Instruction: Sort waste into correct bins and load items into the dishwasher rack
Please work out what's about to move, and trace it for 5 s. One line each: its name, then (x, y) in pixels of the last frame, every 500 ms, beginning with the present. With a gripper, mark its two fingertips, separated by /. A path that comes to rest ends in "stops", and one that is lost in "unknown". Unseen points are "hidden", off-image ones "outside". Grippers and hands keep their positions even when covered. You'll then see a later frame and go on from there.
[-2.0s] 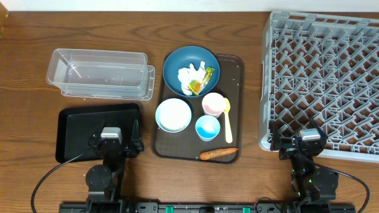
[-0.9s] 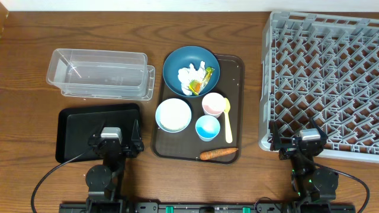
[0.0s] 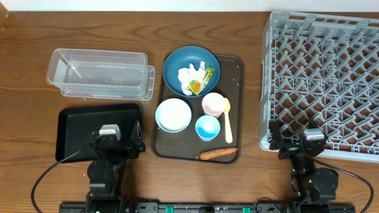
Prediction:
crumpled white tissue: (197, 73) (197, 73) (197, 73) (197, 73) (197, 73) (197, 73) (197, 73) (197, 73) (195, 67) (179, 54) (143, 71)
robot's left gripper: (110, 124)/(137, 123) (104, 101)/(134, 97) (105, 104)/(135, 100) (114, 82)/(142, 79) (155, 54)/(179, 56) (187, 60)/(207, 65) (189, 67)/(206, 71) (193, 72)/(208, 76) (198, 72)/(203, 73) (165, 52)/(170, 52) (107, 65)/(116, 63)
robot's right gripper: (275, 122)/(308, 119) (285, 105)/(321, 105) (281, 81)/(315, 79) (272, 82)/(305, 79) (272, 83)/(304, 79) (272, 85)/(303, 81) stops

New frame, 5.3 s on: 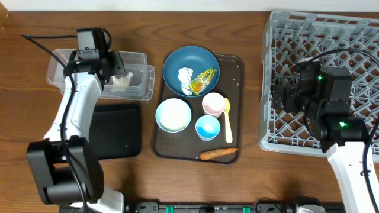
twisted white tissue: (185, 80) (185, 80) (185, 81) (185, 82) (183, 81) (159, 74) (119, 64) hidden (109, 73) stops
robot's left gripper: (104, 64)/(118, 61) (145, 59)/(161, 59) (174, 65)/(190, 68) (178, 71)/(188, 73) (182, 74)/(185, 75) (158, 47)/(159, 47) (103, 55)/(110, 53) (133, 50)/(147, 49) (178, 72)/(190, 74) (186, 83)/(197, 85) (191, 83)/(192, 83)

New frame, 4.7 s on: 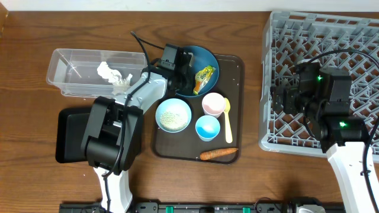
yellow snack wrapper: (203, 79) (203, 77) (170, 64) (114, 54) (116, 68) (116, 68) hidden (116, 68) stops
pink cup: (213, 105) (213, 105) (213, 105) (213, 105) (213, 105) (213, 105) (213, 105) (213, 105) (214, 101) (212, 86) (208, 63)
robot's left gripper: (188, 83)/(195, 84) (191, 82)/(192, 82) (147, 53)/(148, 53) (105, 69)/(106, 69) (103, 74)/(112, 72) (110, 67)/(120, 66) (168, 75)/(180, 77) (198, 97)/(208, 101) (210, 99)/(210, 99) (194, 69)/(195, 69) (199, 57)/(199, 57)
robot's right gripper: (271, 89)/(303, 85) (271, 89)/(303, 85) (271, 89)/(303, 85) (271, 88)/(303, 85) (271, 88)/(303, 84) (271, 88)/(303, 84) (271, 88)/(303, 84) (271, 88)/(303, 84) (271, 89)/(303, 85) (278, 85)/(310, 84) (236, 83)/(252, 66)

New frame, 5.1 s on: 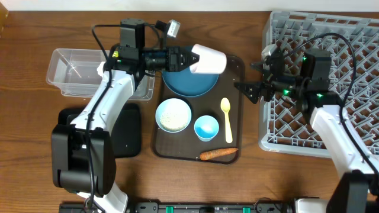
pink cup: (208, 60) (214, 63) (218, 64) (220, 66) (220, 67) (242, 66) (298, 69) (339, 70) hidden hidden hidden
robot's left gripper: (201, 58)/(201, 58) (211, 62)/(211, 62) (212, 63)/(213, 63) (212, 63)/(213, 63) (209, 64)/(211, 64) (179, 78)/(183, 77) (144, 70)/(149, 69) stops
robot's right gripper: (234, 83)/(248, 65) (225, 83)/(233, 56) (220, 82)/(228, 56) (219, 78)/(224, 60) (220, 81)/(225, 65) (235, 72)/(246, 66) (300, 66)/(319, 69) (374, 82)/outside outside outside outside

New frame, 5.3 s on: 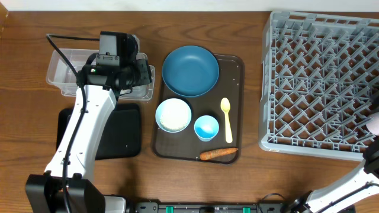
light blue cup: (206, 128) (206, 128) (206, 128) (206, 128) (206, 128) (205, 128) (204, 129) (196, 91) (194, 54) (201, 57) (201, 57)
robot's left gripper: (142, 72)/(148, 71) (141, 74)/(150, 73) (168, 90)/(180, 91) (186, 115)/(197, 119) (188, 118)/(199, 122) (190, 124)/(201, 128) (195, 127)/(196, 128) (187, 85)/(187, 86) (184, 51)/(185, 51) (192, 58)/(192, 58) (192, 58)/(192, 58)
robot's right gripper: (378, 108)/outside (365, 84)/outside (309, 57)/(335, 63) (285, 58)/(312, 58) (285, 58)/(313, 58) (285, 58)/(313, 59) (285, 58)/(313, 59) (283, 59)/(310, 57) (244, 67)/(255, 47) (207, 77)/(207, 50) (200, 71)/(200, 51)

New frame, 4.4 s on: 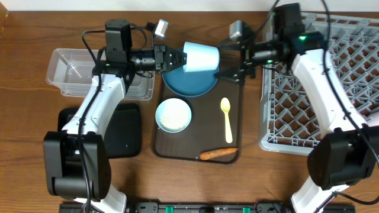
light blue cup: (201, 57) (201, 57) (202, 57) (230, 52) (303, 50) (359, 62) (364, 84) (367, 102) (365, 105) hidden hidden
robot's left gripper: (192, 58)/(192, 58) (192, 58)/(192, 58) (191, 58)/(192, 58) (174, 79)/(178, 77) (142, 76)/(150, 75) (140, 76)/(147, 76) (140, 77)/(147, 76) (140, 77)/(148, 76) stops
robot's right gripper: (213, 75)/(214, 49) (200, 72)/(200, 50) (200, 70)/(200, 52) (221, 69)/(232, 60) (305, 49)/(324, 48) (376, 73)/outside (370, 89)/outside (361, 99)/(378, 108) (359, 98)/outside (360, 91)/outside (322, 55)/(345, 63)

